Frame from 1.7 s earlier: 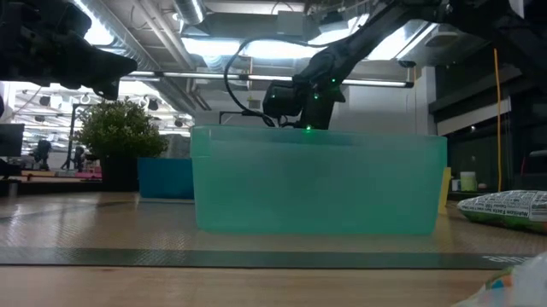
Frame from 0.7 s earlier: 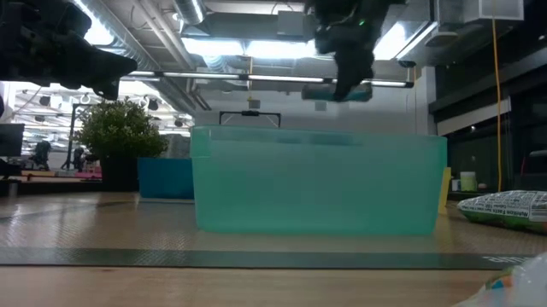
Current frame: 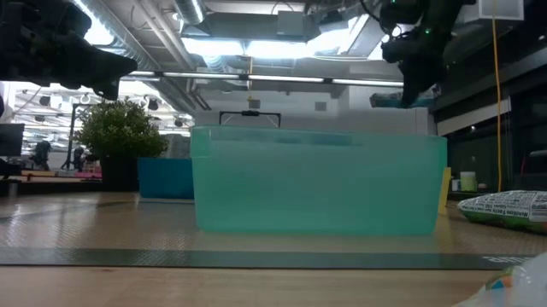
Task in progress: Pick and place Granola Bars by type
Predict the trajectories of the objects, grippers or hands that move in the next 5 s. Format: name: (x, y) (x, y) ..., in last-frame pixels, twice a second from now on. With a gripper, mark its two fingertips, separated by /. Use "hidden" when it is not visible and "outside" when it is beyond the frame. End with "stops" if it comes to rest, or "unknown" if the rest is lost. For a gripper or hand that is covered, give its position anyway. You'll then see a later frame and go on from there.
robot's right gripper: (401, 108)/(402, 109) (394, 144)/(394, 145) (377, 169)/(378, 169) (378, 187)/(378, 188) (377, 192)/(378, 192) (375, 180)/(379, 181) (395, 125)/(398, 128) (450, 91)/(452, 98) (497, 85)/(504, 94) outside outside

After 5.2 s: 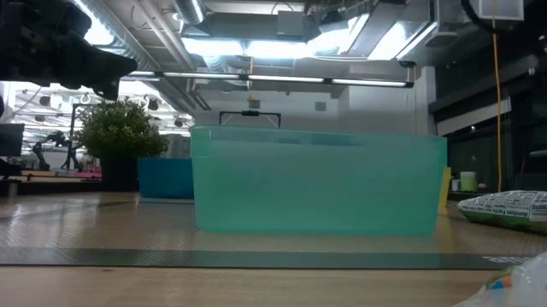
white granola bar: hidden hidden hidden hidden (540, 61) (495, 64) (421, 67) (351, 62) (321, 101) hidden hidden
robot's right gripper: outside outside outside outside outside (492, 89)/(494, 92) (391, 82)/(392, 87) (331, 69)/(331, 73) (302, 106)/(303, 109) (286, 134)/(288, 137) (283, 176)/(286, 178)

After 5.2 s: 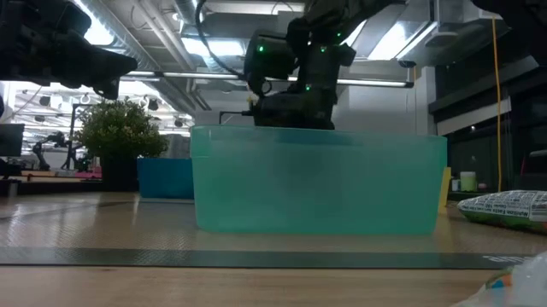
green and white granola bar: (511, 211) (511, 211) (511, 211) (511, 211) (511, 211) (511, 211) (511, 211) (511, 211) (511, 211) (511, 212) (504, 142)
robot's right gripper: (285, 190)/(288, 191) (280, 187)/(290, 191) (288, 136)/(299, 139) (363, 104)/(373, 109) (431, 56)/(443, 71) (470, 50)/(485, 65) (496, 151)/(515, 160) (472, 181)/(503, 198) (471, 210)/(507, 226) (478, 229)/(495, 236) (481, 194)/(490, 201)

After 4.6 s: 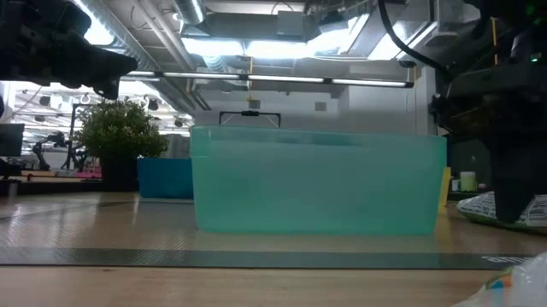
green and white granola bar: (511, 212) (503, 125) (498, 71) (404, 16) (352, 32) (317, 80) hidden hidden hidden hidden hidden
robot's right gripper: (478, 230)/(492, 236) (479, 171)/(488, 179) (457, 80)/(461, 92) (393, 18)/(395, 28) (317, 20)/(319, 28) (293, 105)/(295, 110) (246, 143)/(250, 147) (248, 168)/(251, 170) (251, 183)/(255, 185) (254, 165)/(264, 172) (323, 70)/(321, 80)

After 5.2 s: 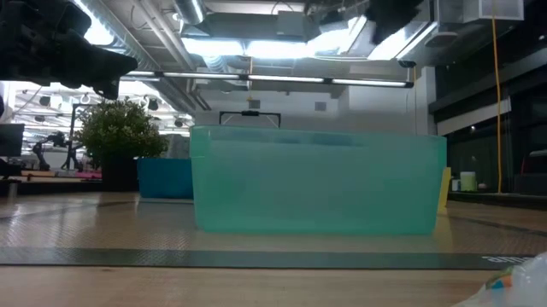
multicoloured granola bar: (523, 288) (523, 288) (523, 288) (523, 288) (523, 288) (529, 294) (537, 302) hidden (513, 9) hidden hidden
robot's right gripper: (369, 37)/(360, 53) outside outside outside outside/(469, 57) outside/(479, 198) outside/(481, 298) outside/(505, 300) outside outside (259, 23)/(260, 30)

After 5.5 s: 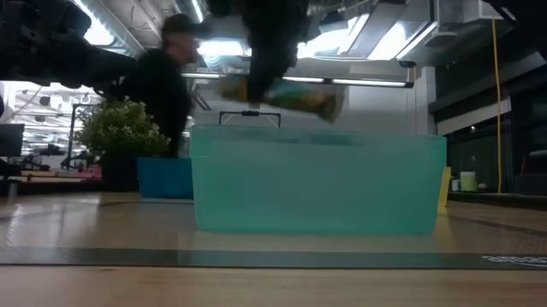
multicoloured granola bar: (280, 96) (288, 140) (296, 185) (300, 205) (301, 208) stops
robot's right gripper: (247, 96)/(248, 99) (253, 126)/(255, 127) (256, 163)/(258, 163) (263, 195)/(264, 195) (255, 196)/(258, 195) (243, 66)/(250, 75) outside outside (432, 75)/(432, 75) (428, 85)/(426, 86) (428, 85)/(426, 86)

